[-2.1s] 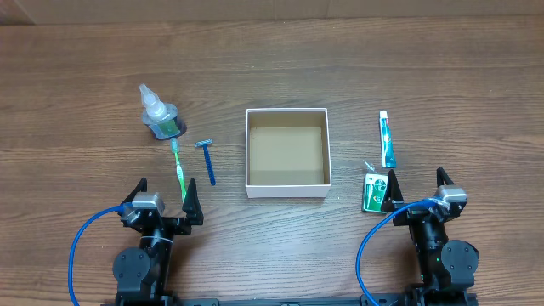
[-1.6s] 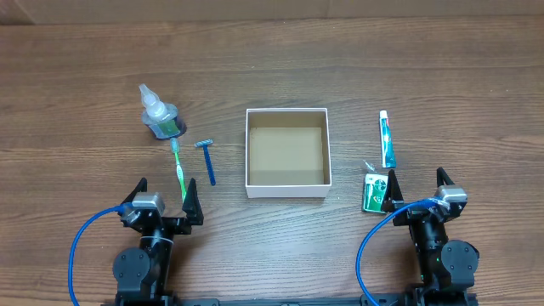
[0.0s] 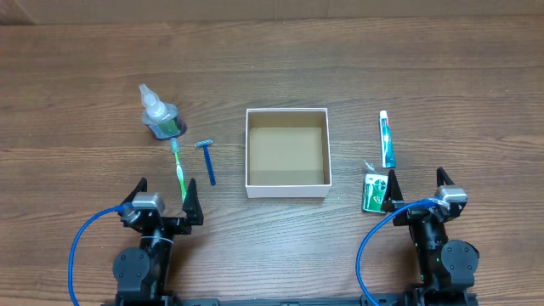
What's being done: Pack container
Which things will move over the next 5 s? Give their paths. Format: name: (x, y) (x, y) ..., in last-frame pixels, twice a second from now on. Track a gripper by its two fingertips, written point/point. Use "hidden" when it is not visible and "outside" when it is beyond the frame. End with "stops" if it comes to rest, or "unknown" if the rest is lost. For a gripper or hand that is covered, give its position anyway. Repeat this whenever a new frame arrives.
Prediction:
robot's left gripper: (147, 180)/(191, 181) (147, 180)/(191, 181) (147, 180)/(191, 181) (147, 180)/(191, 181) (147, 180)/(191, 181) (147, 180)/(191, 181) (147, 180)/(191, 181) (177, 183)/(214, 191) (122, 124)/(175, 119) (121, 84)/(170, 76) (132, 107)/(167, 95)

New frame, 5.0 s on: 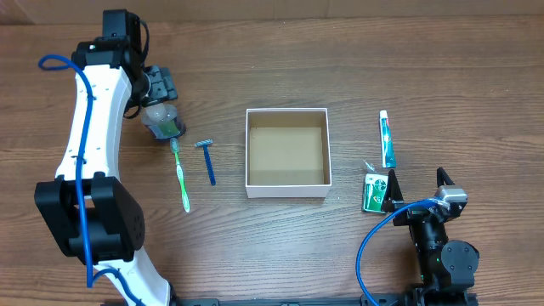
clear soap pump bottle: (161, 116) (161, 116) (161, 116) (166, 111) (199, 92) (260, 107) (270, 114) (270, 120) (272, 127) stops
robot's left gripper: (132, 107)/(167, 95) (138, 105)/(163, 96) (144, 100)/(157, 96) (146, 101)/(158, 98) (190, 66)/(204, 64) (255, 77)/(270, 76) (263, 89)/(276, 88) (263, 99)/(275, 98) (256, 98)/(280, 96) (154, 81)/(192, 69) (173, 119)/(207, 112)

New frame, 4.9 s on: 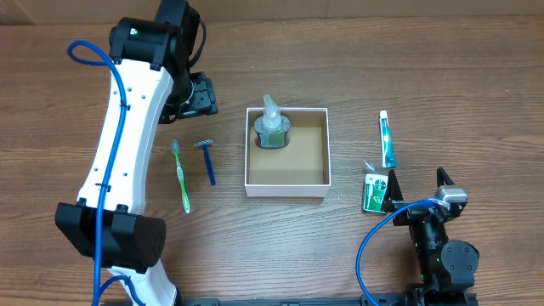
green toothbrush: (180, 175) (180, 175) (180, 175) (180, 175) (180, 175) (180, 175) (180, 174) (182, 150) (220, 141) (275, 144) (296, 158)
robot's left gripper: (172, 120)/(207, 112) (174, 130)/(211, 124) (173, 180)/(205, 170) (166, 199)/(202, 185) (158, 193)/(195, 178) (169, 191)/(194, 182) (179, 188)/(184, 186) (176, 167)/(177, 167) (232, 138)/(234, 138) (272, 144)/(276, 144) (252, 148)/(263, 147)

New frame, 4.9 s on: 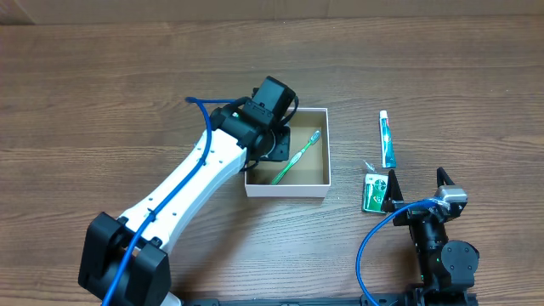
blue razor: hidden (207, 160) (207, 160) hidden hidden (207, 160) (205, 161) (206, 155) (229, 130) (258, 144) (279, 166)
robot's left gripper: (265, 148)/(276, 148) (197, 148)/(228, 140) (192, 175)/(219, 165) (192, 180)/(217, 171) (201, 174)/(210, 172) (199, 169)/(214, 167) (205, 164)/(209, 164) (206, 159)/(208, 159) (233, 128)/(234, 128) (267, 149)/(268, 149) (242, 143)/(279, 142)

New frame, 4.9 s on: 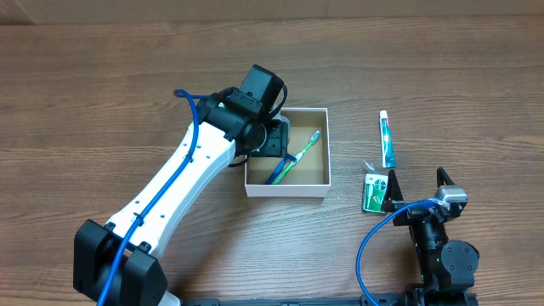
green and white soap packet: (376, 193) (376, 193) (376, 193) (376, 193) (376, 193) (376, 193) (376, 193) (376, 193) (376, 193) (378, 194) (384, 173)
robot's left gripper: (251, 146)/(282, 145) (165, 144)/(207, 131) (138, 147)/(179, 128) stops
robot's right gripper: (392, 172)/(438, 170) (392, 172)/(438, 170) (392, 172)/(438, 170) (392, 172)/(438, 170) (382, 176)/(424, 167) (382, 149)/(425, 150) (366, 178)/(404, 187) (361, 189)/(401, 195) (363, 195)/(401, 201) (368, 196)/(393, 201) (374, 186)/(395, 189)

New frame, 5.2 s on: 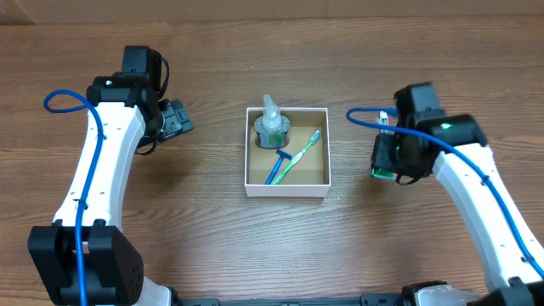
green toothbrush: (297, 158) (297, 158) (297, 158) (284, 156) stops
green and white soap packet: (386, 158) (317, 151) (292, 161) (296, 171) stops
robot's right gripper: (376, 159)/(398, 163) (300, 152)/(323, 150) (280, 163)/(306, 159) (300, 157)/(337, 151) (376, 119)/(418, 130) (370, 137)/(409, 145) (363, 146)/(400, 150) (375, 143)/(410, 150) (379, 145)/(403, 149) (375, 146)/(397, 149) (383, 147)/(391, 148)

